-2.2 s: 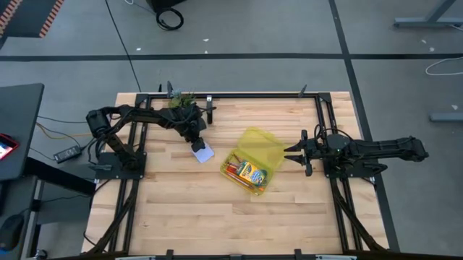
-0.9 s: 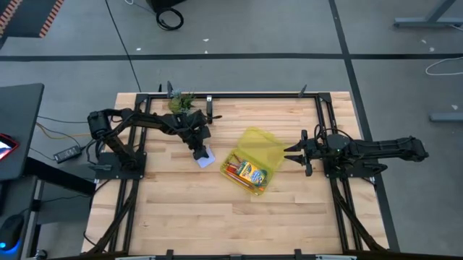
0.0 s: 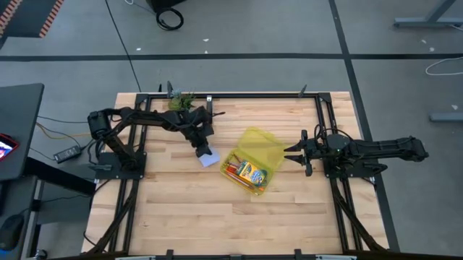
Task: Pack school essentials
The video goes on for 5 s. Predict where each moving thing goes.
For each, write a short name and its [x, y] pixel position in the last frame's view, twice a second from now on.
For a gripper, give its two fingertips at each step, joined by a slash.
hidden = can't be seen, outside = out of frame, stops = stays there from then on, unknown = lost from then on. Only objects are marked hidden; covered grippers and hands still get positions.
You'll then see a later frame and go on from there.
lavender sticky note pad: [208, 156] [222, 152] [239, 164] [238, 168] [238, 168] stops
robot's left gripper: [211, 154]/[211, 154] [225, 150]/[225, 150] [240, 161]/[240, 161] [243, 167]/[243, 168] [242, 161]/[242, 164] [237, 148]/[236, 160] [236, 157]/[234, 167] [228, 155]/[228, 160] [212, 150]/[211, 155] [195, 147]/[195, 151] [182, 144]/[183, 148]

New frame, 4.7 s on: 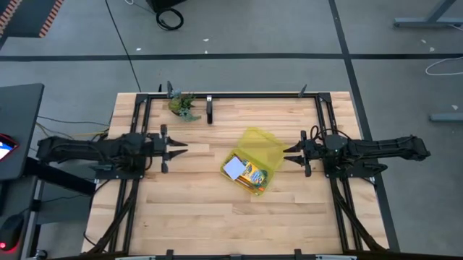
robot's left gripper: [189, 145]/[189, 150] [178, 144]/[179, 147] [179, 148]/[179, 150] stops

